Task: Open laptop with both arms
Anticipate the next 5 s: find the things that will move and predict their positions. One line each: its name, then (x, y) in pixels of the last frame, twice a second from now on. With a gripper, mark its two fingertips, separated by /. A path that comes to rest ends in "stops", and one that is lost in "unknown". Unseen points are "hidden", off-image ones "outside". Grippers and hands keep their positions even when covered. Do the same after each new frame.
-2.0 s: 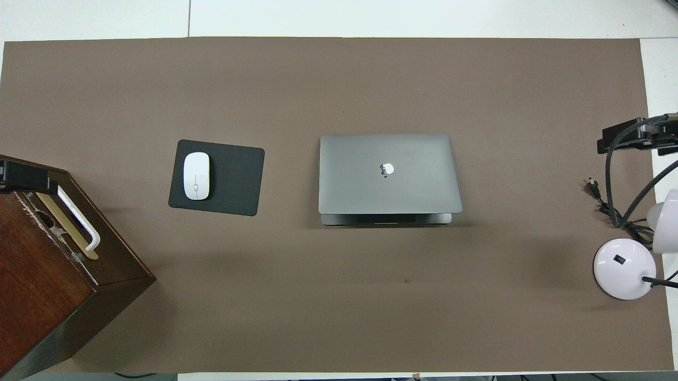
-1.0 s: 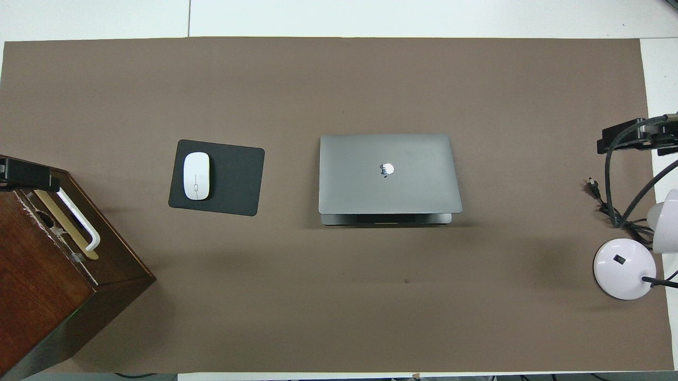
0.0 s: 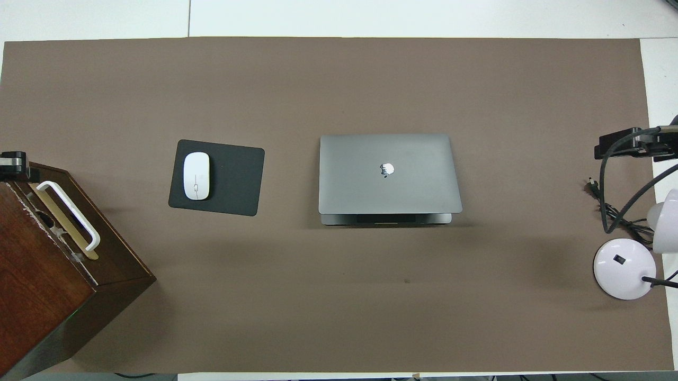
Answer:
robot's left gripper: (32, 174)/(32, 174) (48, 146)/(48, 146) (70, 145)/(69, 145) (138, 162)/(138, 162) (187, 196)/(186, 196) (229, 207)/(229, 207) (276, 215)/(276, 215) (293, 222)/(293, 221) (305, 224)/(304, 224) (312, 216)/(312, 216) (318, 209)/(318, 209)
robot's right gripper: (655, 154)/(600, 152) (655, 154)/(600, 152) (649, 152)/(594, 150) (607, 169)/(564, 161) (566, 192)/(533, 177) (522, 206)/(493, 191) (507, 225)/(481, 211) (483, 232)/(459, 217) (460, 241)/(435, 224) (446, 237)/(420, 219) (438, 228)/(413, 210)

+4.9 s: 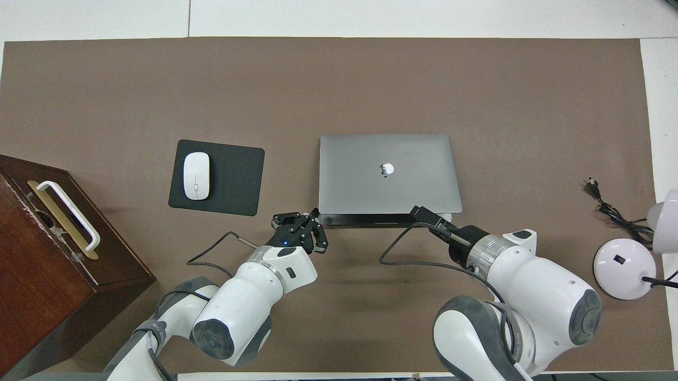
robot's right gripper: (439, 228)/(414, 210) (433, 227)/(407, 209) (429, 223)/(403, 205) (427, 219)/(401, 201) (423, 214)/(397, 195) (419, 209)/(394, 190) (414, 201)/(389, 181) (410, 190)/(385, 169) (405, 174)/(380, 152) (402, 166)/(378, 142) (398, 157)/(374, 133)

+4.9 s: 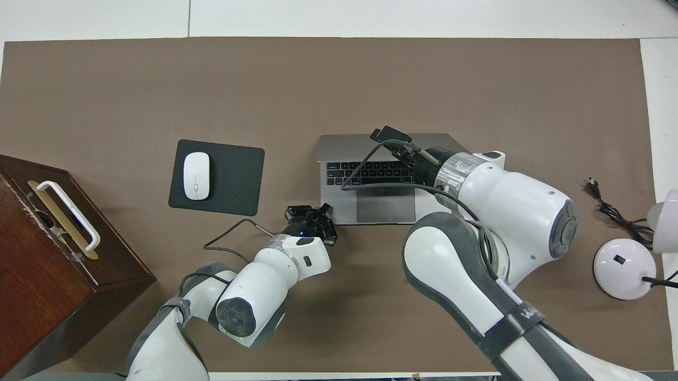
silver laptop: (390, 179) (390, 178) (390, 171) (390, 166) stops
robot's right gripper: (399, 158)/(375, 134) (395, 144)/(371, 119) (401, 124)/(376, 98) (406, 111)/(381, 85) (407, 106)/(382, 79) (408, 98)/(383, 70) (403, 110)/(375, 80) (453, 174)/(413, 139) (649, 207)/(596, 194) outside/(639, 193) (654, 162)/(603, 162)

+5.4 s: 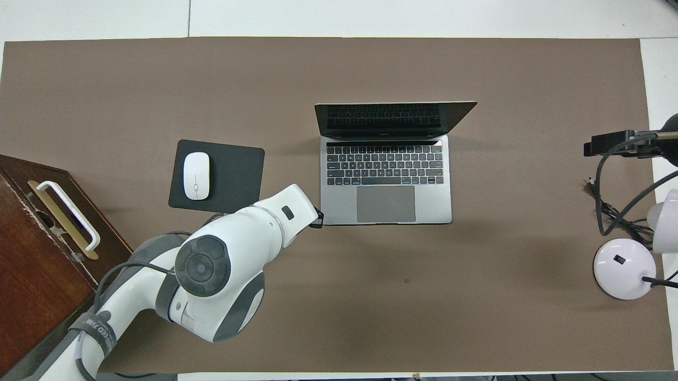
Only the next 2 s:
robot's left gripper: (306, 203)/(306, 203) (276, 200)/(276, 200) (219, 214)/(218, 214) (158, 213)/(157, 213) (134, 215)/(102, 211)
robot's right gripper: (639, 151)/(588, 149) (603, 145)/(553, 141) (628, 148)/(576, 148) (636, 163)/(582, 164) (651, 175)/(595, 177)

